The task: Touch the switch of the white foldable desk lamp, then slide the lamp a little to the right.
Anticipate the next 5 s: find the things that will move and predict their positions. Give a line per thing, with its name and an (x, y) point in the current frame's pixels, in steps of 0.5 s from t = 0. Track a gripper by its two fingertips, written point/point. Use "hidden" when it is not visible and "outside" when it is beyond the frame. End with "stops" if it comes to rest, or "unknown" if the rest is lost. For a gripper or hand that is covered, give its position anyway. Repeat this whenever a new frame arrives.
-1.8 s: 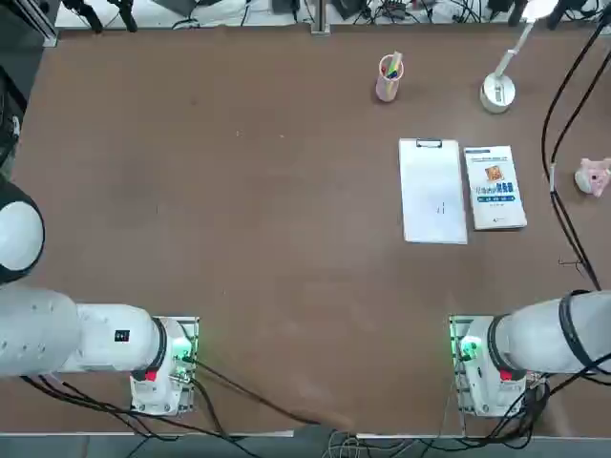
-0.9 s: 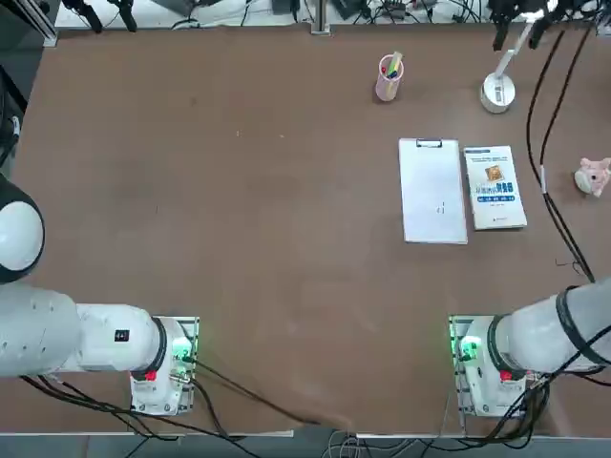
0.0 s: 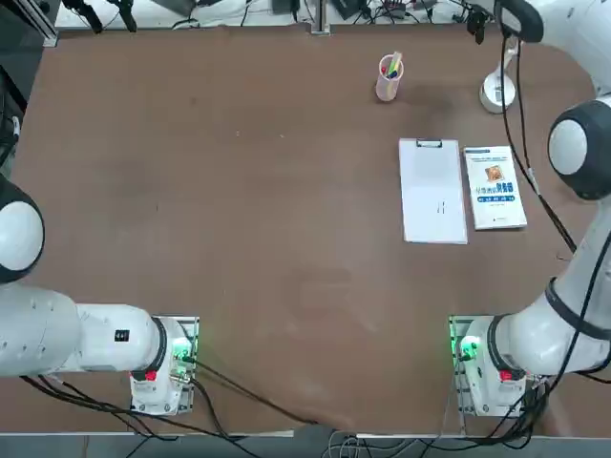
right gripper: (479, 44)/(513, 42) (479, 44)/(511, 43) (483, 47)/(511, 47) (487, 52)/(508, 52) (490, 57)/(503, 57) (493, 60)/(499, 60) (492, 68)/(496, 68) (489, 77)/(493, 77) (487, 87)/(491, 87) (489, 90)/(493, 90) (492, 93)/(495, 93)

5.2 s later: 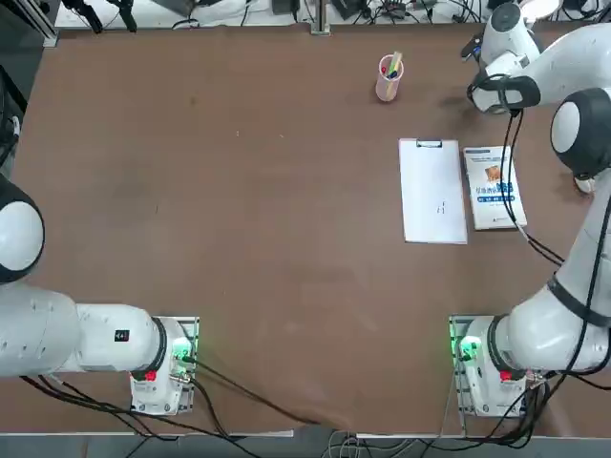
right gripper: (493, 94)/(496, 94) (494, 96)/(498, 96) (495, 97)/(498, 97) (494, 98)/(498, 98) (493, 99)/(497, 99) (493, 96)/(497, 96) (492, 94)/(496, 94) (491, 89)/(494, 89) (486, 80)/(490, 80) (489, 69)/(495, 69) (493, 64)/(503, 64)

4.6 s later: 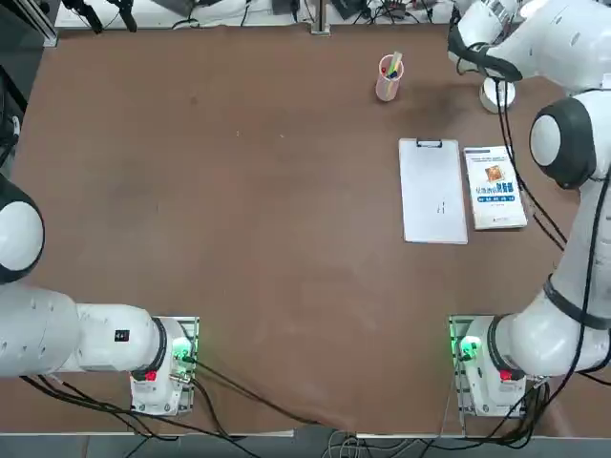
white foldable desk lamp: (515, 57) (515, 57) (515, 57) (515, 57) (515, 57) (515, 57) (515, 57) (515, 57) (516, 58) (518, 59) (527, 65)
right gripper: (491, 67)/(496, 67) (493, 63)/(506, 63) (495, 60)/(516, 60) (495, 58)/(524, 60) (496, 57)/(527, 60) (498, 58)/(526, 61) (501, 59)/(521, 61) (506, 59)/(515, 61) (508, 60)/(516, 62) (510, 61)/(517, 63) (518, 66)/(524, 68)

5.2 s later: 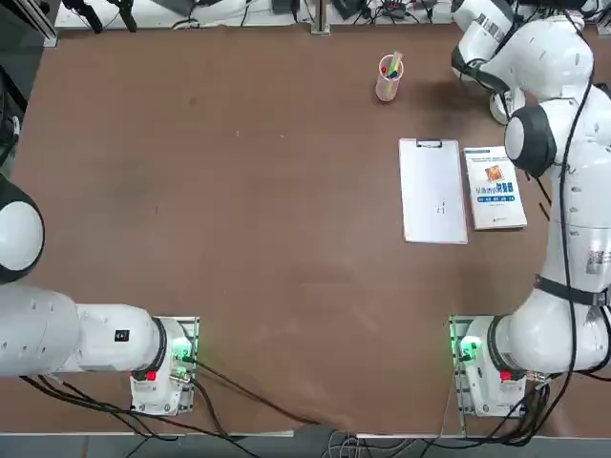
white foldable desk lamp: (534, 70) (541, 80) (546, 87) (549, 89) (550, 88) (550, 87) (549, 88) stops
right gripper: (524, 73)/(531, 74) (532, 84)/(538, 86) (537, 92)/(544, 94) (541, 96)/(548, 97) (542, 96)/(548, 97) (542, 95)/(549, 96) (541, 97)/(548, 98) (540, 98)/(547, 99) (540, 99)/(548, 100) (539, 99)/(549, 100) (537, 100)/(553, 101)

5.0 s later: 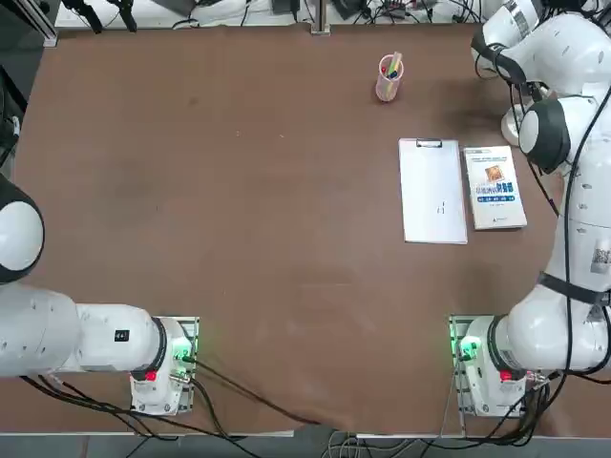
right gripper: (537, 100)/(553, 101) (531, 98)/(554, 99) (525, 95)/(555, 97) (513, 77)/(546, 79) (492, 61)/(526, 61) (486, 56)/(518, 50) (485, 54)/(516, 41) (489, 53)/(518, 36) (502, 58)/(535, 44) (508, 44)/(545, 37) (505, 33)/(543, 29)

